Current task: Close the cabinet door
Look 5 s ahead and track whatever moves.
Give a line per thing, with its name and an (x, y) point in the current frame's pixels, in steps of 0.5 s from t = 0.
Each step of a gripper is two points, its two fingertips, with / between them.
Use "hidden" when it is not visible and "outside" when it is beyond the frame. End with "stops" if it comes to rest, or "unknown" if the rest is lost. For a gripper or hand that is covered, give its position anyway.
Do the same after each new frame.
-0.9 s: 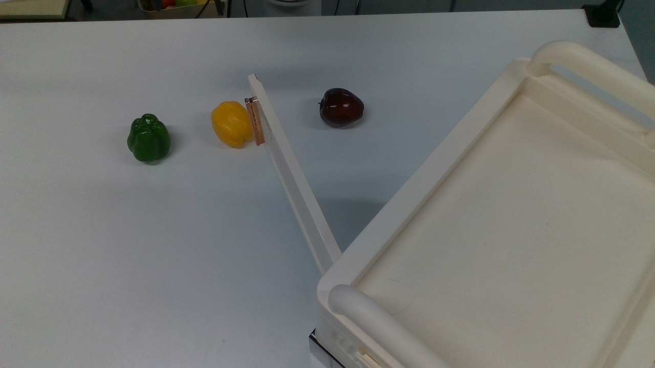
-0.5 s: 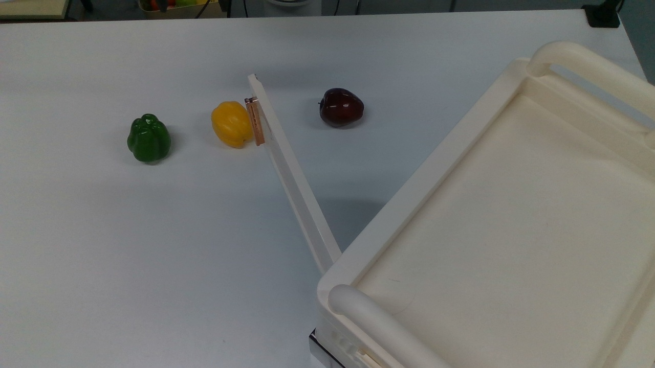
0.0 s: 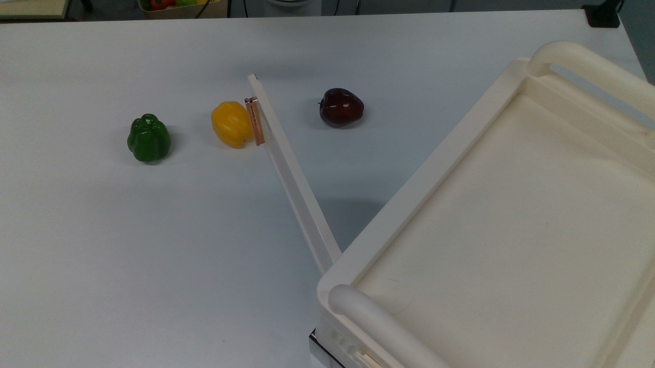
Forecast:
white cabinet door with copper handle: (294, 176) (294, 176) (294, 176) (294, 176) (298, 175) (344, 168) (391, 174) hidden hidden hidden hidden
gripper: (166, 2)/outside (176, 4)/(221, 1) (195, 39)/(196, 39) (196, 113)/(197, 114) (231, 144)/(232, 145) (305, 144)/(306, 145) (393, 145)/(395, 146) (438, 173)/(440, 174) (420, 171)/(427, 173) (337, 129)/(347, 132) (240, 76)/(266, 78)

